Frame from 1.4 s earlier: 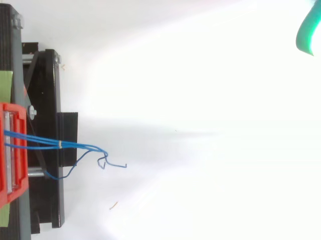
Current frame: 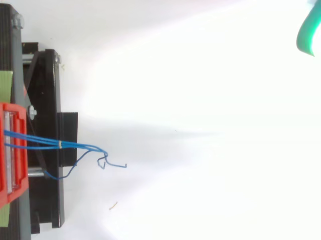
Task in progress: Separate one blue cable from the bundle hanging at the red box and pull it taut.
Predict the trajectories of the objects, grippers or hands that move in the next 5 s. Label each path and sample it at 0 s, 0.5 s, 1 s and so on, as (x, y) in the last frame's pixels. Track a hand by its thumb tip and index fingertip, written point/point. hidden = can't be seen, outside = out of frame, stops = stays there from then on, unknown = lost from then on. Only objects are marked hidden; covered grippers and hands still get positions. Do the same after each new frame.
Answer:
five-fingered robot hand: outside outside outside outside (320, 95)/(227, 63) (287, 101)/(203, 68) (232, 111)/(163, 77) (192, 124)/(133, 90) (164, 135)/(111, 106) (146, 143)/(96, 122) (136, 151)/(84, 139)

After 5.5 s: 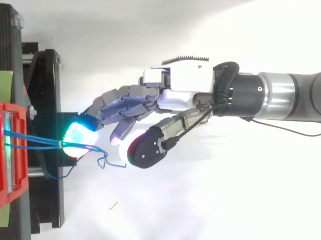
blue cable bundle: (64, 149) (64, 149) (64, 149) (64, 149) (65, 151) (66, 152) (68, 154) (70, 152) (73, 146) (72, 143) (69, 142)
five-fingered robot hand: (125, 160)/(72, 155) (120, 162)/(68, 158) (115, 164)/(65, 161) (108, 164)/(63, 164) (106, 166)/(63, 167) (103, 164)/(62, 172) (101, 163)/(61, 175) (100, 163)/(64, 175) (99, 159)/(70, 170) (96, 156)/(69, 168) (91, 155)/(65, 167)

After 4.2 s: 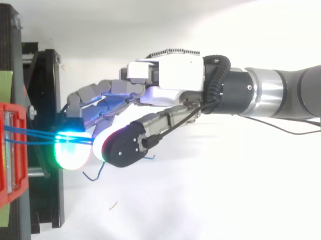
blue cable bundle: (73, 143) (71, 143) (68, 142) (66, 141) (66, 139) (67, 138) (67, 137) (68, 137) (68, 143) (69, 151) (70, 155)
five-fingered robot hand: (98, 157)/(71, 168) (94, 156)/(67, 167) (89, 155)/(63, 167) (84, 154)/(60, 166) (84, 149)/(61, 163) (83, 145)/(62, 159) (83, 138)/(65, 154) (84, 134)/(68, 148) (86, 148)/(70, 155) (92, 167)/(73, 165) (98, 178)/(75, 170)

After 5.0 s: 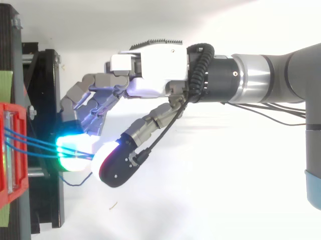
five-fingered robot hand: (98, 178)/(75, 170) (99, 178)/(80, 170) (101, 183)/(85, 172) (101, 183)/(87, 172) (100, 183)/(88, 172) (102, 185)/(89, 171) (104, 185)/(91, 171) (97, 174)/(92, 169) (93, 170)/(92, 168) (96, 175)/(92, 167) (99, 180)/(92, 169)

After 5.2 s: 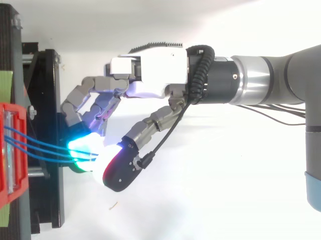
blue cable bundle: (74, 157) (72, 159) (69, 162) (68, 165) (69, 166) (70, 171) (70, 171) (69, 167) (69, 171) stops
five-fingered robot hand: (100, 181)/(92, 170) (100, 183)/(84, 170) (101, 184)/(77, 170) (101, 185)/(72, 172) (99, 187)/(76, 178) (103, 193)/(81, 185) (105, 195)/(85, 187) (87, 179)/(75, 180) (97, 187)/(78, 185) (100, 194)/(85, 189) (88, 185)/(79, 185)

